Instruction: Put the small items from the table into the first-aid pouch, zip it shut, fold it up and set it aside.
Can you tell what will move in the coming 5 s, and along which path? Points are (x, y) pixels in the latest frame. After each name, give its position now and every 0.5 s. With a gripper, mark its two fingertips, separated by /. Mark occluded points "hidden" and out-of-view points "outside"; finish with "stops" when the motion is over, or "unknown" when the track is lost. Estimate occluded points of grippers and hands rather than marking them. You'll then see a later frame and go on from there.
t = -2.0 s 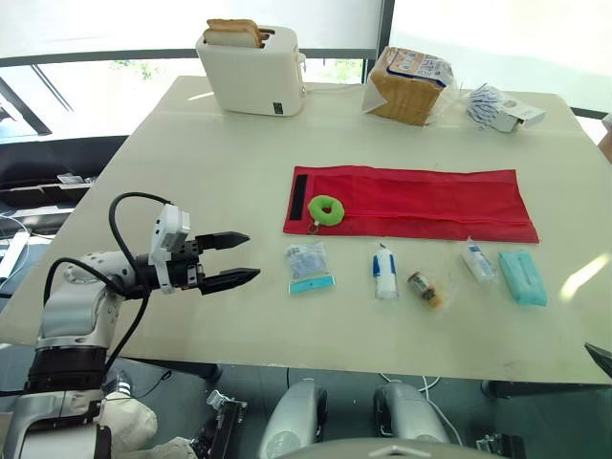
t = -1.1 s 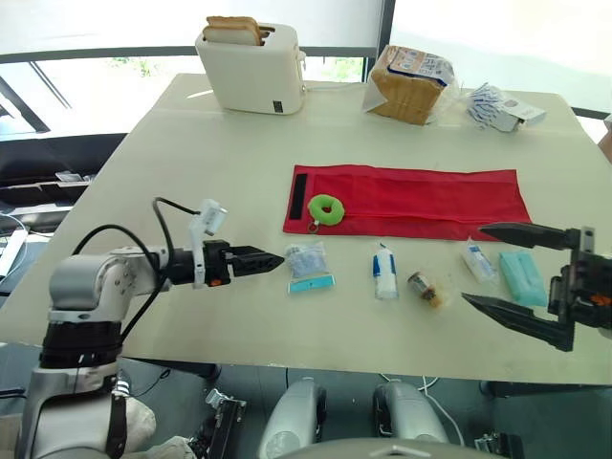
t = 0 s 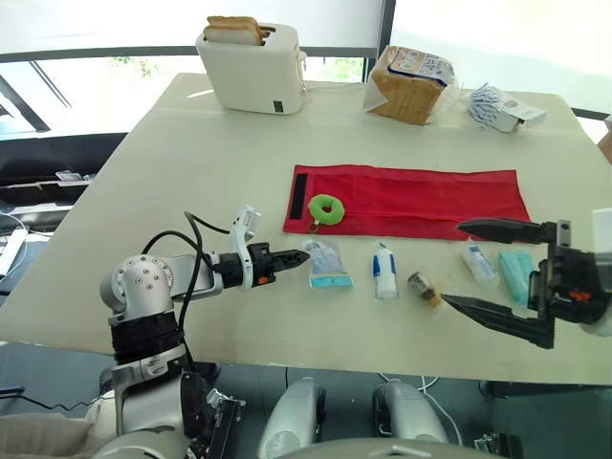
clear packet with blue header: (327, 264) (329, 267) (331, 267) (331, 267) (341, 265) (335, 235) (352, 230) (366, 228) (383, 223) (403, 214) (415, 211)
left gripper: (309, 254)/(310, 257) (299, 237)/(301, 240) (321, 254)/(322, 257) (337, 255)/(338, 259) (333, 256)/(333, 260) (326, 228)/(326, 230) (343, 222)/(343, 225) (348, 217)/(350, 221) (338, 216)/(340, 220) (323, 217)/(324, 221) (307, 200)/(308, 204)
right gripper: (440, 295)/(456, 226) (400, 278)/(421, 222) (415, 291)/(434, 231) (442, 294)/(461, 232) (435, 292)/(459, 229) (380, 261)/(407, 227) (357, 238)/(375, 225) (357, 230)/(365, 226) (375, 225)/(379, 222) (394, 215)/(398, 212) (404, 212)/(408, 209)

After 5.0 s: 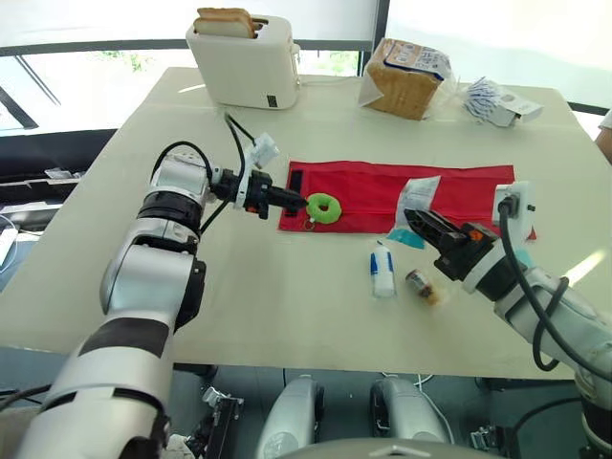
green ring zipper pull: (323, 208) (320, 208) (322, 208) (302, 224) (281, 239) (283, 234) (279, 236) (284, 239) (289, 241) (294, 247) (296, 250)
clear packet with blue header: (415, 211) (413, 211) (418, 215) (416, 215) (414, 215) (404, 209) (391, 216) (364, 223) (337, 229) (334, 236) (339, 239)
white bandage roll with blue label: (381, 272) (381, 272) (381, 272) (381, 272) (381, 272) (384, 272) (382, 272) (382, 272) (382, 272) (389, 272) (400, 270)
left gripper: (307, 200)/(308, 204) (331, 190)/(346, 205) (325, 206)/(338, 221) (302, 223)/(311, 243) (278, 240)/(284, 266) (309, 177)/(317, 198) (323, 208)/(329, 222) (327, 208)/(331, 217) (330, 207)/(333, 212) (335, 212)/(339, 217) (336, 215)/(340, 220)
right gripper: (404, 212)/(408, 209) (402, 211)/(406, 208) (406, 215)/(410, 212) (405, 215)/(409, 212) (403, 215)/(407, 212) (394, 209)/(399, 207) (381, 216)/(384, 213) (355, 221)/(359, 218) (329, 227)/(333, 223) (330, 233)/(333, 229) (336, 238)/(340, 234)

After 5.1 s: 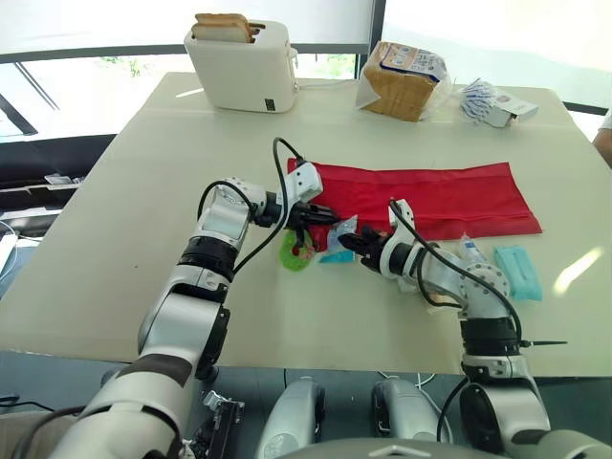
red first-aid pouch: (410, 204) (399, 198) (392, 196) (391, 196) (387, 194) (385, 193) (385, 193) (384, 193) (383, 193) (387, 192) (415, 186)
green ring zipper pull: (296, 251) (297, 256) (299, 261) (298, 261) (300, 264) (298, 265) (298, 265) (298, 265) (298, 265) (304, 264) (330, 261)
clear packet with blue header: (339, 240) (346, 242) (351, 248) (352, 243) (342, 235) (338, 240) (337, 239) (332, 232) (328, 224) (324, 218) hidden
white bandage roll with blue label: (403, 270) hidden hidden hidden hidden hidden (430, 242) (426, 238) (424, 236) (426, 237) (435, 243)
left gripper: (336, 215)/(339, 220) (333, 218)/(337, 223) (333, 220)/(337, 225) (333, 221)/(337, 226) (333, 223)/(337, 228) (332, 225)/(336, 229) (332, 225)/(335, 230) (331, 225)/(334, 230) (329, 225)/(333, 229) (330, 224)/(334, 229) (344, 228)/(348, 233)
right gripper: (338, 239)/(341, 235) (345, 237)/(349, 233) (353, 241)/(357, 237) (350, 234)/(354, 230) (340, 230)/(348, 223) (348, 235)/(365, 223) (346, 241)/(352, 235) (338, 241)/(344, 236) (330, 237)/(335, 232) (327, 230)/(334, 225) (348, 234)/(363, 228)

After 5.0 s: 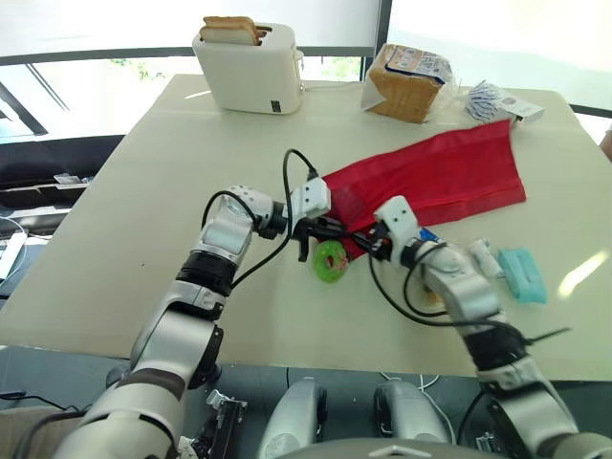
red first-aid pouch: (415, 186) (382, 193) (363, 197) (370, 198) (372, 198) (373, 199) (374, 199) stops
green ring zipper pull: (330, 261) (287, 247) (265, 239) (274, 242) (275, 243) (275, 243) (277, 243) (283, 245) stops
white bandage roll with blue label: (435, 243) (432, 244) (430, 245) (436, 246) (438, 247) (438, 247) (438, 247) (438, 247) (427, 237) (408, 223) (393, 213)
left gripper: (344, 228)/(348, 233) (304, 205)/(309, 220) (315, 192)/(322, 214) (361, 203)/(366, 217) (365, 205)/(368, 213) (367, 203)/(370, 208) (369, 201)/(372, 205) (373, 204)/(377, 208) (376, 203)/(380, 207) stops
right gripper: (348, 234)/(363, 228) (423, 243)/(443, 224) (470, 249)/(495, 224) (485, 254)/(514, 227) (515, 274)/(548, 249) (546, 298)/(583, 277) (552, 305)/(591, 285) (459, 249)/(491, 225) (430, 252)/(449, 234) (408, 235)/(419, 227) (388, 221)/(400, 210)

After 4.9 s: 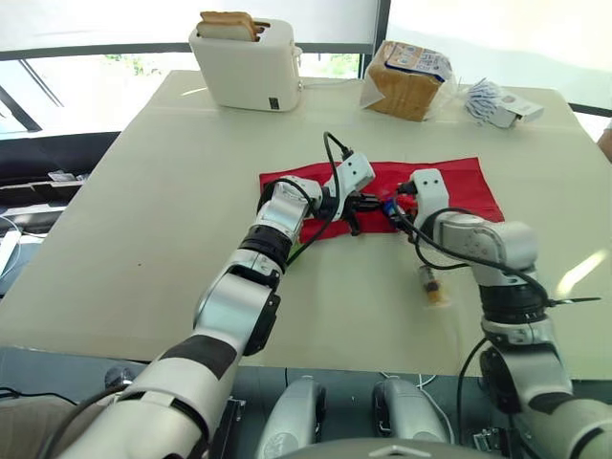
red first-aid pouch: (378, 198) (382, 199) (382, 199) (382, 201) (382, 205) (381, 209) (380, 209) (382, 210) stops
white bandage roll with blue label: (396, 214) (381, 210) (375, 208) hidden hidden hidden hidden hidden hidden hidden hidden
small wrapped white gauze roll: hidden hidden hidden (485, 255) (482, 260) (480, 263) (482, 264) (485, 266) (463, 256) (426, 237) (395, 220)
left gripper: (380, 200)/(383, 204) (380, 203)/(383, 207) (380, 203)/(383, 207) (380, 202)/(383, 206) (374, 208)/(378, 211) (370, 212)/(374, 216) (369, 212)/(373, 215) (372, 211)/(376, 215) (376, 210)/(379, 214) (378, 208)/(382, 213) (381, 207)/(384, 212)
right gripper: (392, 221)/(402, 211) (372, 220)/(396, 204) (379, 231)/(389, 220) (366, 214)/(374, 208) (426, 248)/(450, 227) (481, 282)/(520, 250) (520, 314)/(569, 292) (502, 298)/(545, 281) (456, 266)/(487, 252) (419, 244)/(439, 234) (388, 227)/(400, 219)

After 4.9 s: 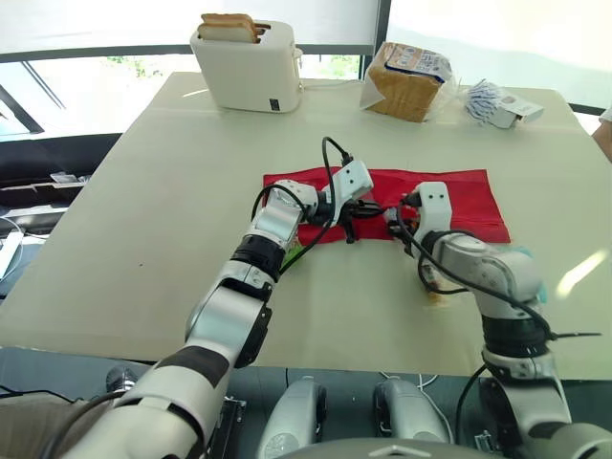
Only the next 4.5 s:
small wrapped white gauze roll: (396, 222) (394, 215) (391, 208) (388, 200) stops
wrapped tan bandage roll: (432, 285) (432, 285) (432, 285) (432, 285) (432, 285) (433, 285) (435, 286) (426, 272) (417, 257) (407, 243)
right gripper: (388, 228)/(400, 219) (387, 227)/(402, 217) (387, 227)/(404, 216) (386, 225)/(399, 213) (417, 237)/(444, 220) (494, 283)/(527, 261) (586, 346)/(610, 322) (524, 314)/(545, 295) (461, 282)/(479, 267) (399, 250)/(412, 240)

